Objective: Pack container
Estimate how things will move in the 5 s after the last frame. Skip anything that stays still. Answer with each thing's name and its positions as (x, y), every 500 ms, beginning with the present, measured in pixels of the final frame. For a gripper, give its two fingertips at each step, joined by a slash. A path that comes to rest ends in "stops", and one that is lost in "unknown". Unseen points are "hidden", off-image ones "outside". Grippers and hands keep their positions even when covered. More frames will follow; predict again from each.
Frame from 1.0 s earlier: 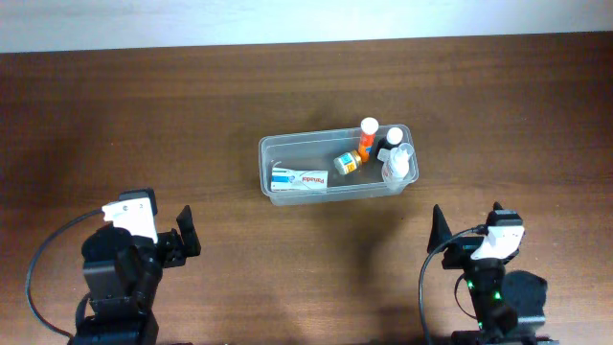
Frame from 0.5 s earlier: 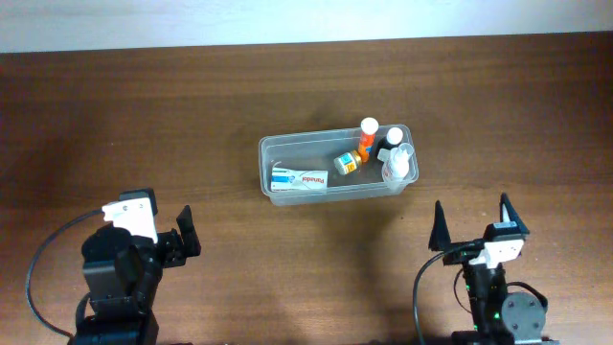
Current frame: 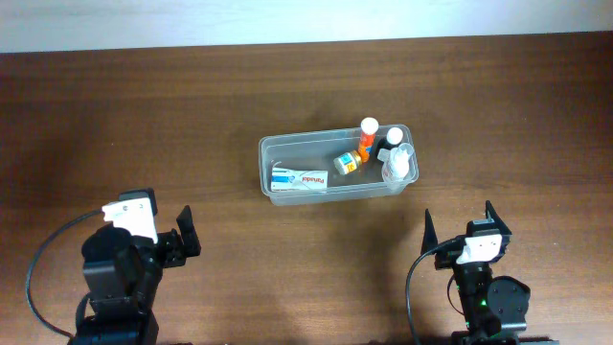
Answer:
robot's left gripper: (133, 217)/(187, 210) (133, 217)/(187, 210) (133, 217)/(187, 210) (128, 231)/(184, 223) (134, 224)/(189, 218) (146, 222)/(199, 220) stops

